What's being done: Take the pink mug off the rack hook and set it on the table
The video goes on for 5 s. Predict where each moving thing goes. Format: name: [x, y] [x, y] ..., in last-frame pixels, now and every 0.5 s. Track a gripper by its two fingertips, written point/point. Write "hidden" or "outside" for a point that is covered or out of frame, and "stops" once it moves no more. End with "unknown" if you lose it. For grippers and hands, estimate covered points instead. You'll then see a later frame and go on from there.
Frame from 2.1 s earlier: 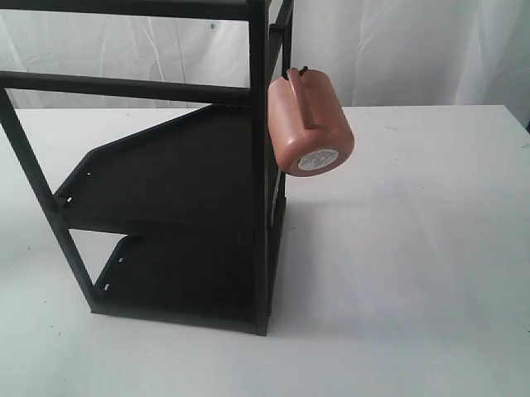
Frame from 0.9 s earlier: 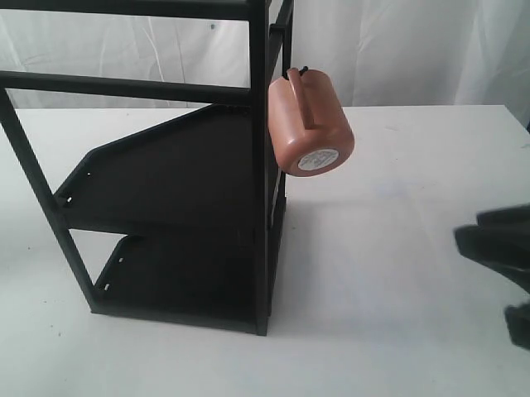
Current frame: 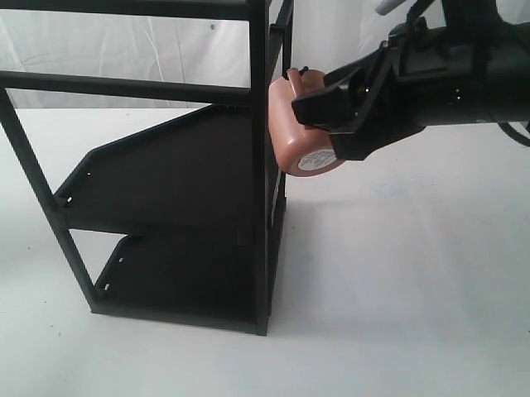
pink mug: [311, 122] [311, 122] [311, 124] [312, 127] [315, 104] [316, 94] [321, 94] [331, 87] [362, 99] [406, 139] [392, 147]
robot's right gripper: [295, 113]/[325, 87] [281, 106]/[310, 81] [272, 119]/[300, 98] [272, 113]/[289, 101] [279, 104]/[283, 102] [279, 104]/[283, 102] [287, 107]/[291, 103] [292, 103]/[296, 100] [316, 92]/[321, 89] [376, 157]/[381, 154] [356, 160]/[360, 156]

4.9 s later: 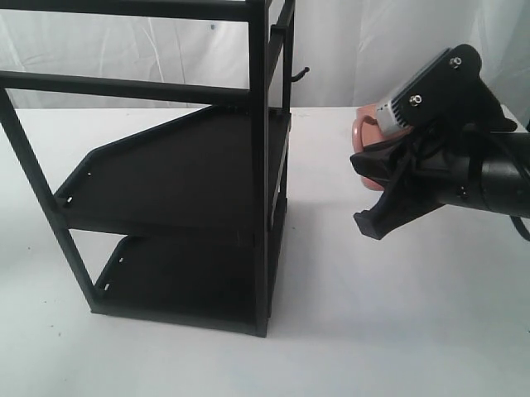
pink mug: [392, 147] [392, 146] [408, 149] [383, 160] [386, 184] [385, 189] [383, 189] [378, 185] [365, 186] [348, 192] [349, 195]
robot's right gripper: [356, 160]/[361, 157] [355, 159]/[360, 155] [365, 161]/[369, 157] [346, 176]/[350, 172] [356, 204]/[360, 200] [367, 192]/[372, 188] [349, 192]/[354, 188] [337, 206]/[341, 203] [327, 203]/[331, 199] [313, 211]/[317, 208] [310, 211]/[313, 208]

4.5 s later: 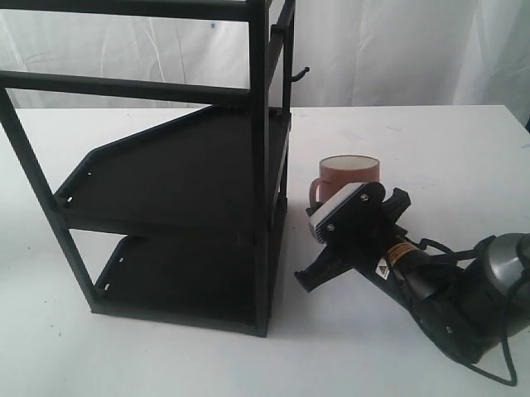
robot's right gripper: [313, 211]/[317, 208] [310, 211]/[313, 208] [309, 219]/[312, 216] [306, 223]/[309, 220] [303, 233]/[315, 222] [305, 236]/[319, 222] [304, 244]/[325, 224] [318, 242]/[342, 223] [327, 249]/[350, 229] [364, 235]/[391, 220] [377, 228]/[407, 218]

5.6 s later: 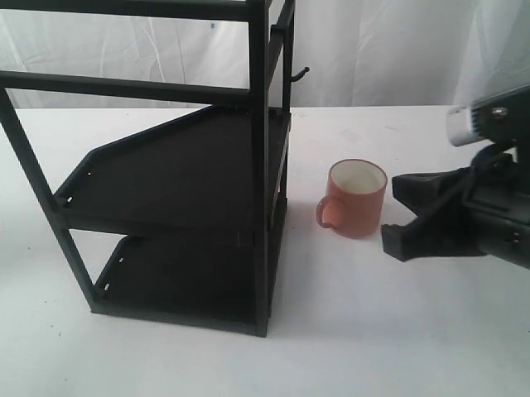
robot's right gripper: [397, 187]/[397, 186] [513, 153]/[513, 153] outside outside outside outside outside outside stops

